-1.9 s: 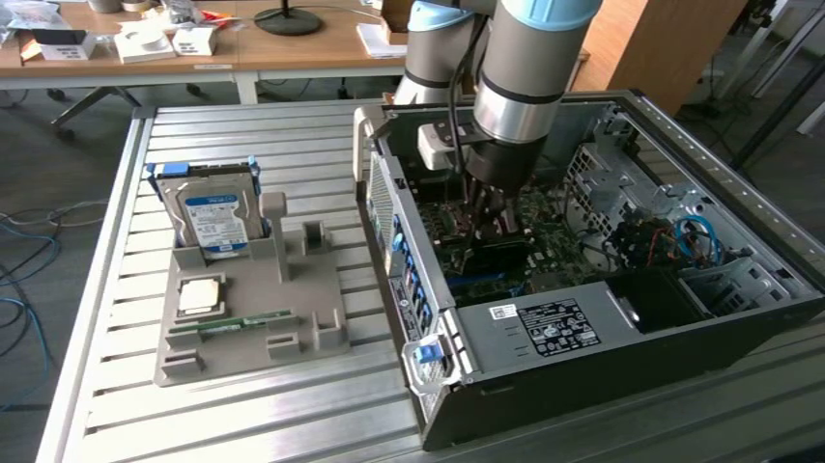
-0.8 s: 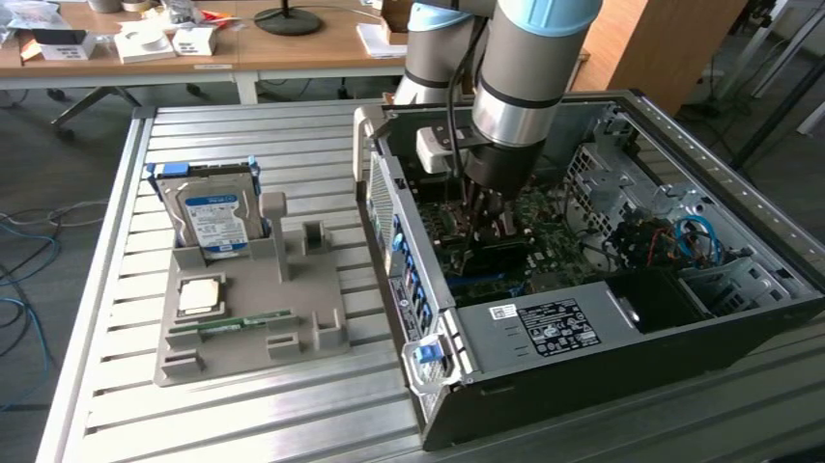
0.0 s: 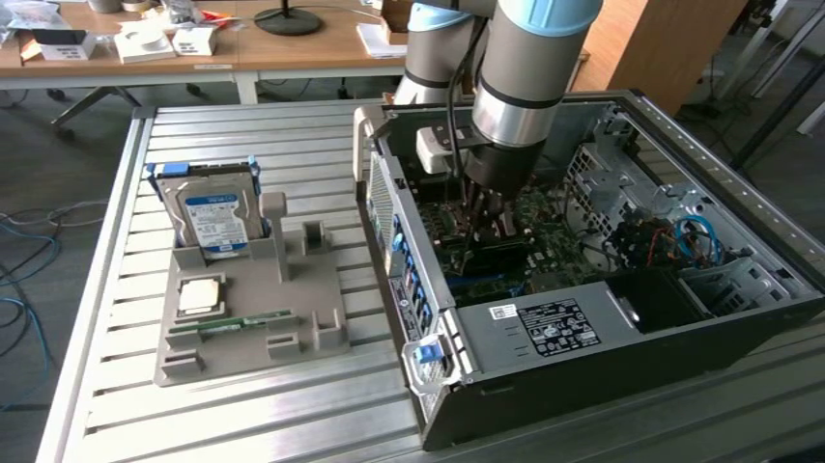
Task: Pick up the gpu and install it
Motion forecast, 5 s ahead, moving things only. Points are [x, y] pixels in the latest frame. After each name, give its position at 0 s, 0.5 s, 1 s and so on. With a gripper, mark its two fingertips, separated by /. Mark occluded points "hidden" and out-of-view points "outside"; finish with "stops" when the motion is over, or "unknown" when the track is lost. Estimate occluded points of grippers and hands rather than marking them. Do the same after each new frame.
gripper: [476, 244]/[476, 244] [476, 244]/[476, 244] [476, 245]/[476, 245] [475, 245]/[476, 245] [475, 245]/[475, 246] [475, 244]/[475, 244] [477, 240]/[477, 240] [478, 236]/[478, 236] [479, 232]/[479, 233] [480, 229]/[480, 229] [482, 224]/[482, 224]

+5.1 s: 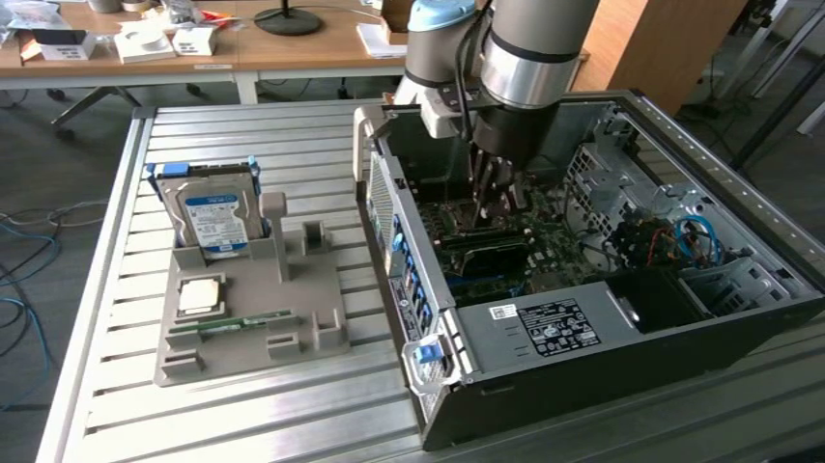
gripper: [482, 223]/[482, 223] [483, 218]/[483, 218] [484, 214]/[485, 214] [485, 211]/[485, 212] [486, 209]/[486, 209] stops

